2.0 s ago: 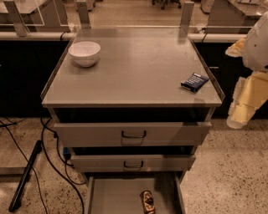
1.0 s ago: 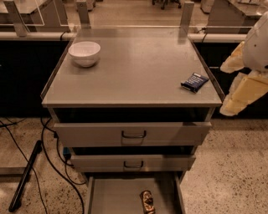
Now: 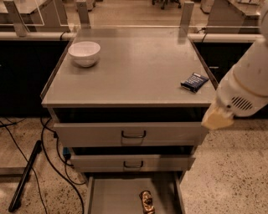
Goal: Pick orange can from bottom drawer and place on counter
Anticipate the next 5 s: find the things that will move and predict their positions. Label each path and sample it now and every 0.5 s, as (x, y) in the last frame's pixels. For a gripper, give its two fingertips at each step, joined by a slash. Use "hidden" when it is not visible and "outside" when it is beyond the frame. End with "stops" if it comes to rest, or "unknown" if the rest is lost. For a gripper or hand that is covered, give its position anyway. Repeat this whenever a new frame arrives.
robot gripper: (204, 125)/(208, 114) (198, 142)/(202, 131) (196, 149)/(200, 139) (192, 159)/(196, 150) (188, 167)/(191, 158) (183, 174)/(186, 167) (184, 183)/(187, 176) (183, 187)/(186, 181) (182, 191)/(185, 186) (179, 196)/(181, 192) (172, 201)/(174, 196)

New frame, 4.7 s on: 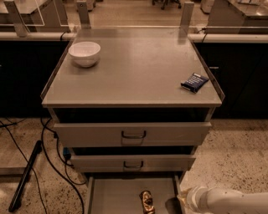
robot gripper: (178, 198)/(180, 194) (169, 203)/(172, 198) (167, 205)/(169, 200) (166, 207)/(169, 202) (163, 211)/(166, 206) (158, 212)/(161, 208) (155, 212)/(158, 208) (151, 211)/(154, 207) (149, 211)/(150, 207) (144, 212)/(152, 204) (141, 212)/(154, 201)

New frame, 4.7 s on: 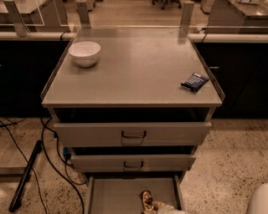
orange can: (148, 203) (148, 203) (148, 204) (148, 204) (148, 204) (148, 204) (148, 204) (149, 202) (149, 201) (150, 199) (151, 192)
robot gripper: (143, 212)/(153, 203) (140, 212)/(155, 200) (138, 212)/(156, 197) (136, 211)/(157, 196) (136, 210)/(157, 195) (138, 210)/(158, 196) (139, 209)/(158, 196) (142, 208)/(156, 199) (143, 207)/(155, 199) (145, 205)/(155, 197) (147, 198)/(156, 189)

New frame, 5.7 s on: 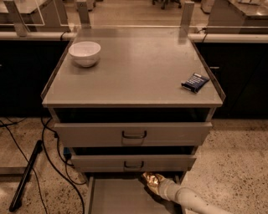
orange can: (152, 181) (152, 181) (152, 181) (153, 181) (155, 183) (158, 187) (159, 188) (163, 183) (167, 172) (167, 170) (168, 158)
robot gripper: (148, 185)/(157, 176) (148, 185)/(157, 175) (149, 186)/(157, 174) (151, 188)/(158, 175) (154, 191)/(159, 177) (159, 196)/(163, 181) (160, 197)/(164, 181) (165, 193)/(167, 175) (170, 183)/(170, 163) (169, 182)/(169, 160) (171, 170)/(171, 147)

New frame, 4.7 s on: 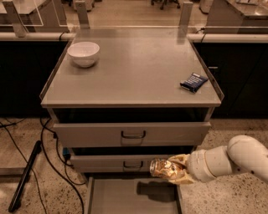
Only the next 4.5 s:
orange can: (167, 169) (169, 152) (170, 134) (170, 120) (169, 97) (161, 81) (153, 78) (148, 78) (148, 79) (147, 83)
robot gripper: (169, 181)/(169, 159) (172, 164)/(171, 141) (174, 148)/(173, 123) (173, 133)/(173, 109) (171, 110)/(171, 87) (163, 92)/(164, 71) (156, 88)/(157, 69) (150, 88)/(152, 69) (151, 89)/(153, 69) (151, 96)/(152, 71)

